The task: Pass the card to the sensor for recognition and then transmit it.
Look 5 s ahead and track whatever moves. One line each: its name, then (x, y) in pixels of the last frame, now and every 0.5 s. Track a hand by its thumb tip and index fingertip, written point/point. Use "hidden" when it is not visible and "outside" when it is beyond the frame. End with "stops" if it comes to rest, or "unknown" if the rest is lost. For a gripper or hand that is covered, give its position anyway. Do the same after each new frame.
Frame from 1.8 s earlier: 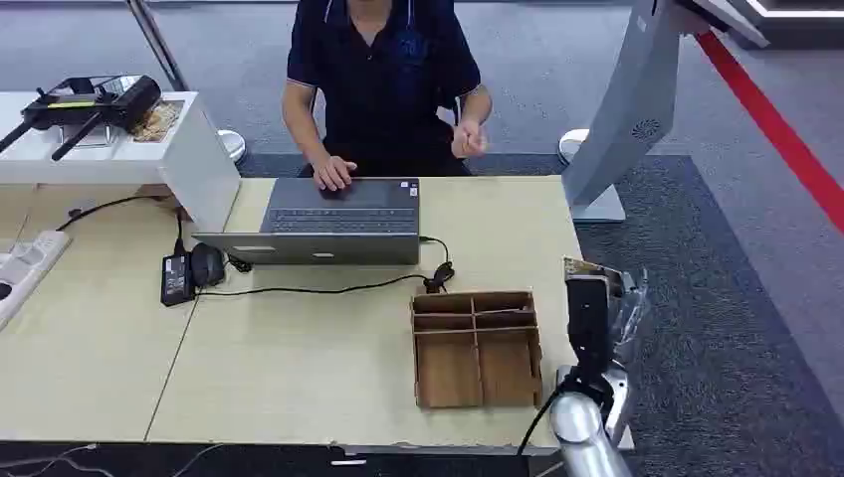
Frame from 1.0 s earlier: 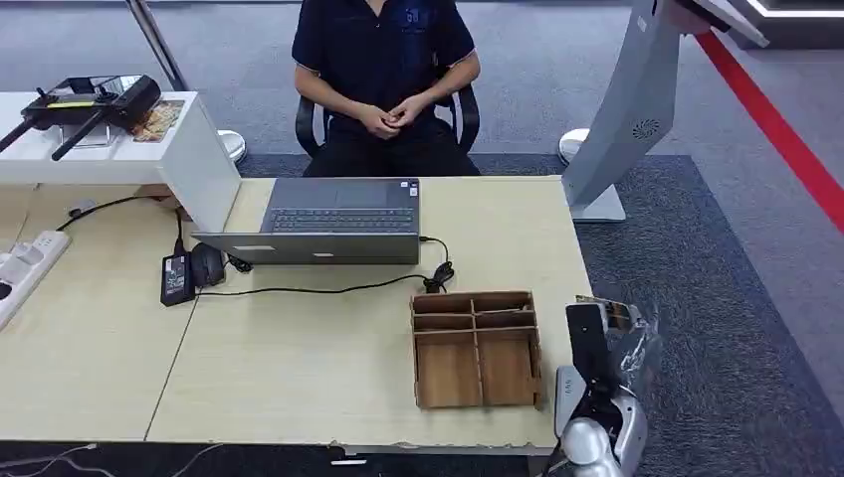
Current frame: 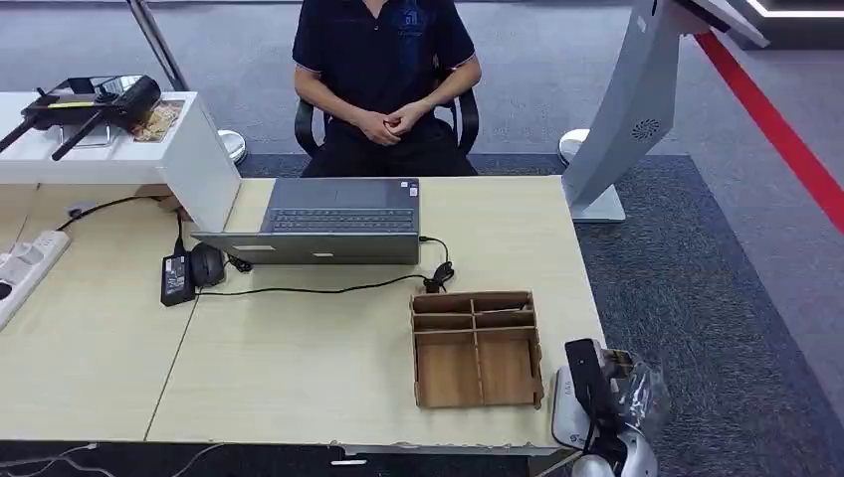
gold patterned card: (608, 361) (596, 352) (587, 306) (581, 278) (557, 261) (527, 245) (486, 207) (443, 163) (399, 119) (389, 117) (391, 124)
five-fingered robot hand: (603, 364)/(615, 356) (592, 356)/(603, 347) (587, 312)/(596, 302) (585, 285)/(594, 274) (561, 267)/(569, 255) (532, 251)/(538, 238) (515, 253)/(540, 228) (502, 260)/(550, 220) (488, 266)/(561, 212) (481, 276)/(550, 217) (470, 291)/(528, 224)
human hand on the left: (397, 124)/(400, 138) (397, 124)/(400, 140) (397, 124)/(400, 140) (396, 118)/(396, 135) (385, 129)/(388, 144) (372, 145)/(378, 157) (370, 144)/(377, 156) (372, 140)/(378, 152) (373, 136)/(380, 148) (386, 122)/(386, 134) (393, 118)/(388, 130)
human hand on the right: (388, 119)/(388, 129) (388, 119)/(389, 129) (388, 119)/(389, 129) (398, 119)/(399, 129) (442, 165)/(438, 178) (496, 224)/(485, 239) (478, 202)/(469, 217) (443, 161)/(437, 173) (408, 119)/(405, 129) (395, 111)/(390, 121) (392, 116)/(386, 127)

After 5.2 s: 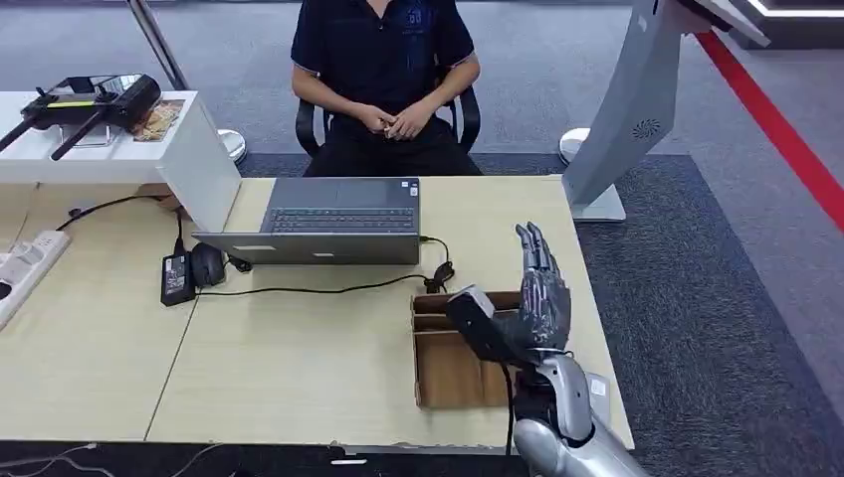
five-fingered robot hand: (464, 298)/(518, 227) (459, 312)/(501, 233) (459, 322)/(487, 241) (461, 332)/(481, 252) (472, 329)/(492, 250) (479, 329)/(498, 251) (484, 328)/(503, 251) (490, 326)/(507, 249) stops

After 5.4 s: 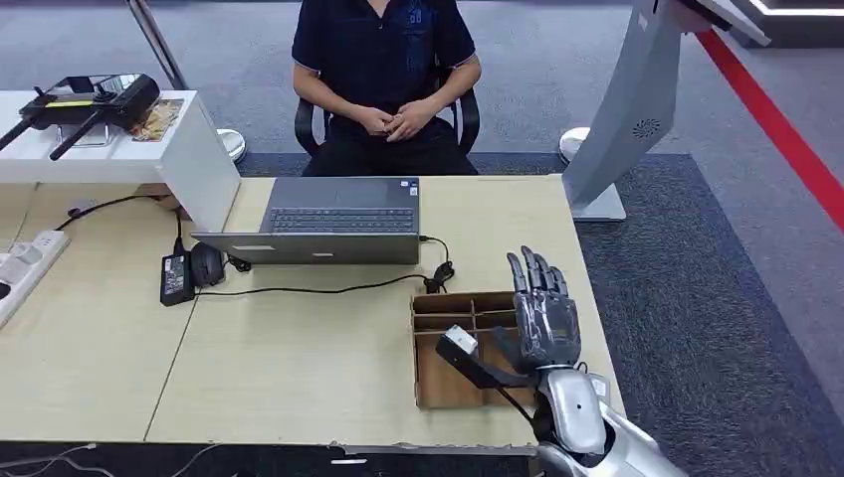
gold patterned card: (502, 315) (502, 315) (502, 315) (502, 315) (502, 315) (502, 315) (502, 315) (502, 315) (502, 315) (508, 319) (518, 321)
five-fingered robot hand: (496, 328)/(510, 254) (496, 328)/(509, 254) (494, 328)/(508, 256) (496, 325)/(505, 265) (498, 322)/(503, 274) (500, 320)/(501, 280) (500, 320)/(501, 279) (500, 320)/(500, 282) (499, 322)/(501, 287) (508, 326)/(509, 302) (523, 325)/(520, 312)

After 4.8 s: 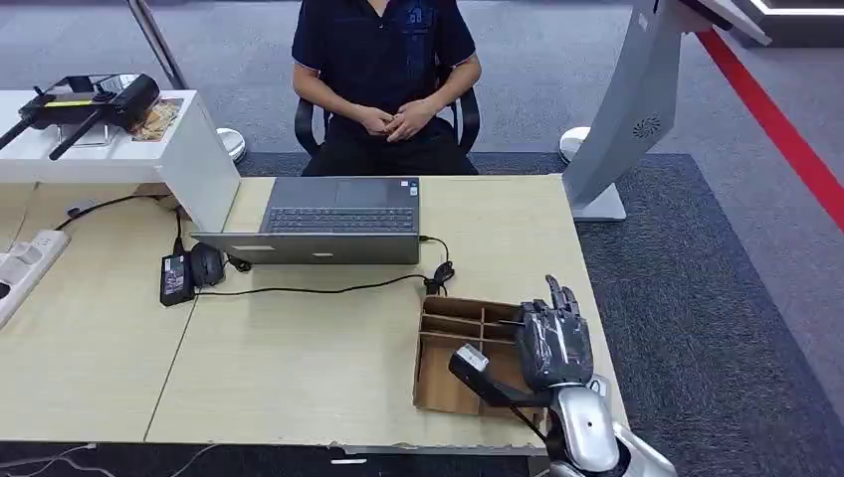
gold patterned card: hidden hidden hidden hidden (449, 157) (458, 175) (465, 192) (472, 210) (477, 202) (482, 188) (486, 185)
gold patterned card: (517, 325) (524, 307) (545, 264) (579, 235) (574, 227) (552, 226) (529, 226) (507, 225) (499, 212) (494, 195) (491, 191)
five-fingered robot hand: (522, 329)/(520, 316) (529, 313)/(525, 300) (554, 280)/(552, 268) (589, 259)/(589, 245) (586, 246)/(586, 236) (564, 243)/(564, 233) (543, 242)/(543, 232) (521, 241)/(521, 231) (508, 244)/(537, 217) (496, 249)/(561, 200) (506, 259)/(587, 206)
human hand on the left: (393, 119)/(389, 132) (393, 119)/(389, 132) (394, 120)/(390, 133) (390, 127)/(388, 138) (379, 140)/(377, 149) (374, 147)/(372, 156) (370, 153)/(369, 161) (366, 158)/(366, 166) (367, 157)/(367, 165) (370, 153)/(370, 162) (373, 148)/(372, 158)
human hand on the right: (398, 109)/(385, 129) (398, 109)/(386, 129) (399, 113)/(390, 131) (414, 136)/(409, 147) (454, 158)/(457, 172) (474, 178)/(475, 194) (491, 198)/(488, 214) (508, 219)/(500, 234) (507, 208)/(504, 224) (502, 189)/(506, 206) (495, 187)/(501, 203)

